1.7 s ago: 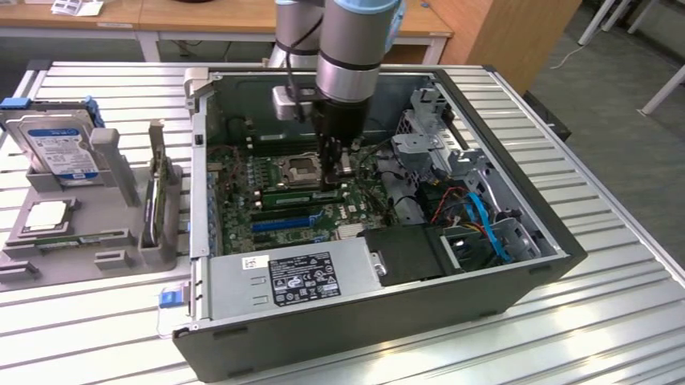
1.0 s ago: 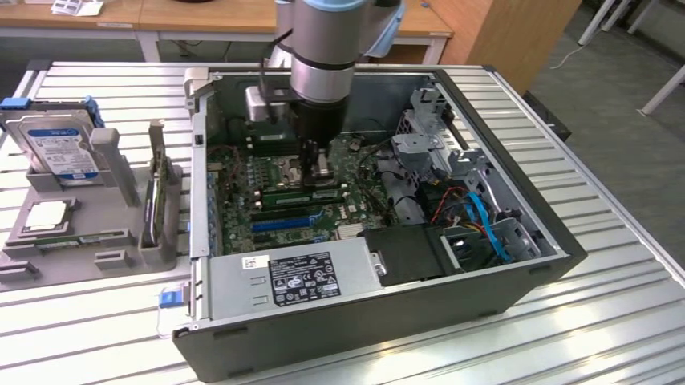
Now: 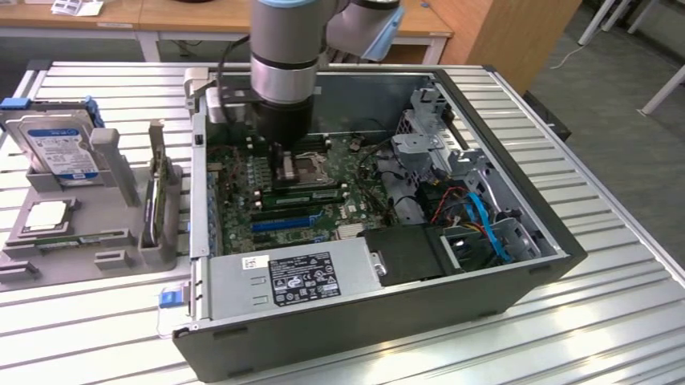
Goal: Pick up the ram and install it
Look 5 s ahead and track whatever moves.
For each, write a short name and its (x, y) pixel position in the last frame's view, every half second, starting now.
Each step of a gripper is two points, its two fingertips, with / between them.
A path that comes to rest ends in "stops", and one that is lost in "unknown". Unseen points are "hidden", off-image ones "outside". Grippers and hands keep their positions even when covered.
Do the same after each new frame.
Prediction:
black robot gripper: (279, 190)/(279, 187) (274, 196)/(274, 193) (272, 194)/(272, 191) (273, 188)/(273, 185) (285, 184)/(285, 181) (297, 180)/(297, 177) (308, 176)/(308, 172) (318, 171)/(318, 167) (321, 163)/(321, 159) (322, 158)/(322, 155) (323, 157)/(323, 153)

